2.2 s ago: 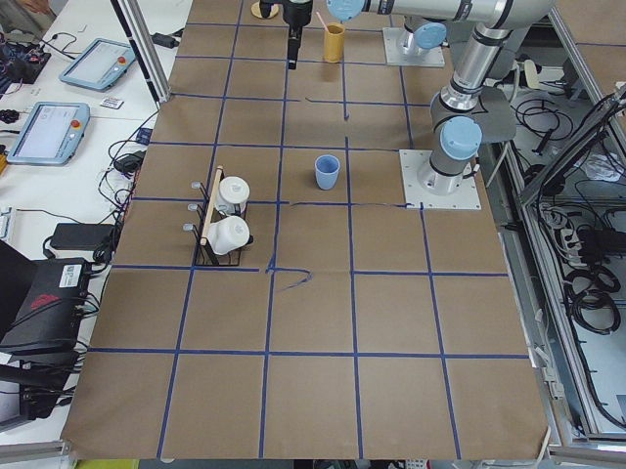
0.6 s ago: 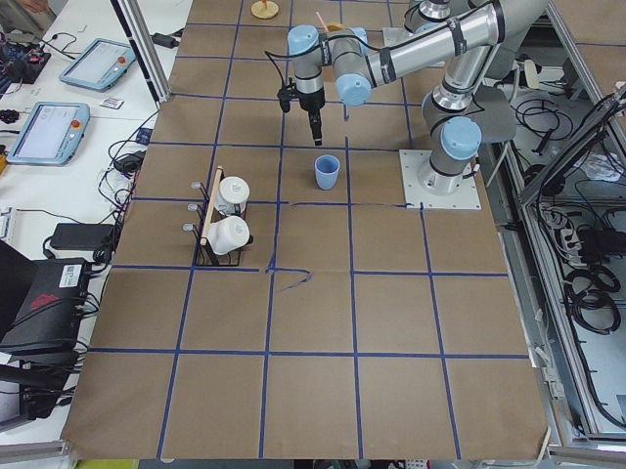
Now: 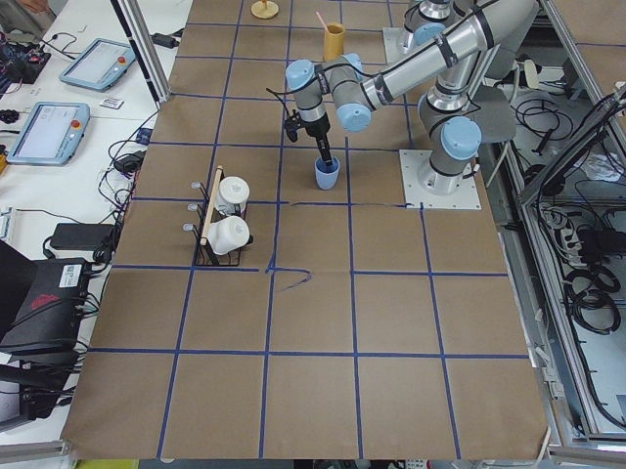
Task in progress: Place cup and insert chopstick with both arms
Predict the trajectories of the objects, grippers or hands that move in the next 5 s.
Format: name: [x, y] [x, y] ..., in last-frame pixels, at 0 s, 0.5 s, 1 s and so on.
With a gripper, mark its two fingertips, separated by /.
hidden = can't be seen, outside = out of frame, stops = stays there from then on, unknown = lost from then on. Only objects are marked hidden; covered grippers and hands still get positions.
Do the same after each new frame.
light blue cup: [327, 172] [322, 161] [321, 143] [327, 113] [332, 86] stops
pink chopstick: [328, 32] [328, 32] [328, 32] hidden hidden hidden hidden hidden hidden [325, 15] [321, 17]
left gripper: [330, 168]/[329, 161] [324, 154]/[323, 149] [322, 134]/[322, 130] [328, 104]/[328, 100] [332, 76]/[332, 73] [331, 71]/[331, 67] [331, 66]/[331, 61] [328, 61]/[328, 56] [306, 66]/[306, 61] [293, 68]/[293, 63] [291, 67]/[291, 62]

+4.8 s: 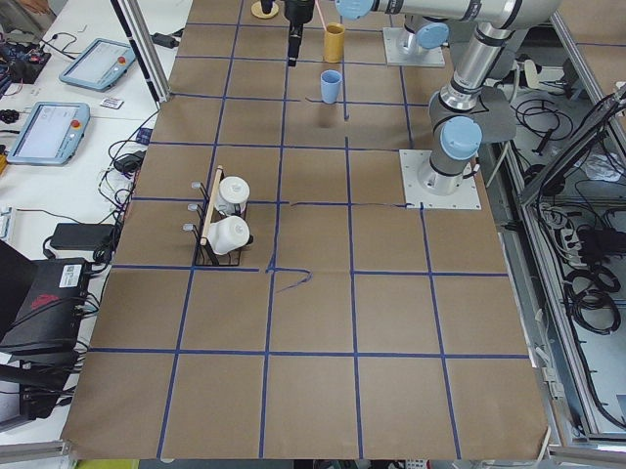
pink chopstick: [320, 10] [324, 32] [328, 54] [328, 64] [326, 70] [325, 74] stops

